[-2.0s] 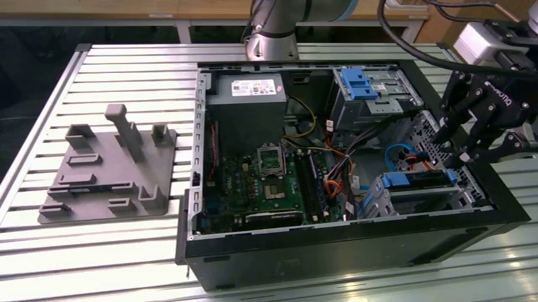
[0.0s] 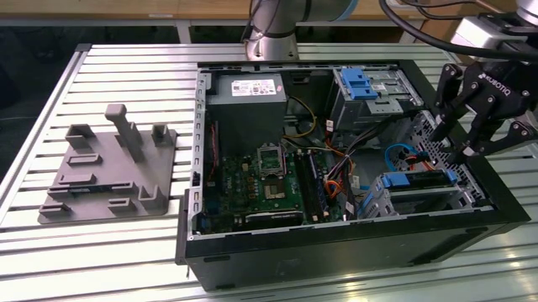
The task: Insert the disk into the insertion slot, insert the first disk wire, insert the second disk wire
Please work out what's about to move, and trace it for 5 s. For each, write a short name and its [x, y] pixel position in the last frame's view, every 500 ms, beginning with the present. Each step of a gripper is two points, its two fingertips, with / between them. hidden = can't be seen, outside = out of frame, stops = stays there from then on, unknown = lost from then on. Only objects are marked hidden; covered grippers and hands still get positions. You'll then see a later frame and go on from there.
gripper: [435, 143]/[452, 164] [430, 144]/[448, 164] [427, 146]/[444, 166] [420, 148]/[438, 167] [417, 150]/[435, 169] [417, 151]/[434, 170] [417, 154]/[431, 169] stops

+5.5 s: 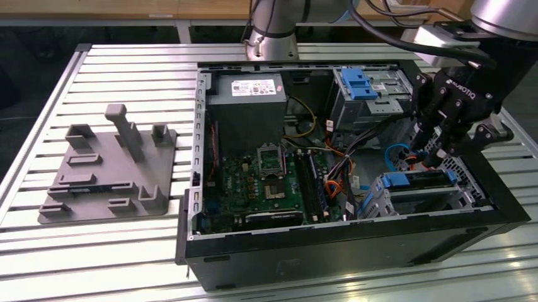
gripper: [415, 152]/[427, 167] [414, 152]/[427, 167] [416, 155]/[424, 165] [416, 155]/[424, 165] [416, 155]/[424, 165] [418, 158]/[421, 162] [418, 158]/[421, 162] [418, 158]/[421, 162] [419, 156]/[421, 159] [417, 153]/[419, 156] [416, 152]/[419, 156]

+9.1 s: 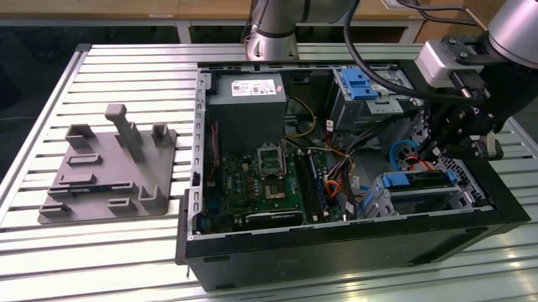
gripper: [422, 156]/[424, 160] [423, 159]/[425, 162] [423, 160]/[425, 164] [424, 162]/[425, 165] [425, 164]/[427, 168] stops

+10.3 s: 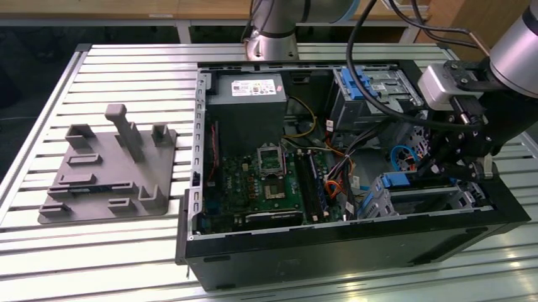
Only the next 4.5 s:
gripper: [421, 173]/[423, 177] [421, 174]/[422, 178] [421, 174]/[422, 178] [421, 175]/[422, 178] [420, 167]/[426, 183] [423, 158]/[433, 181] [430, 148]/[440, 172] [438, 138]/[448, 161] [446, 139]/[449, 146] [448, 142]/[448, 142]

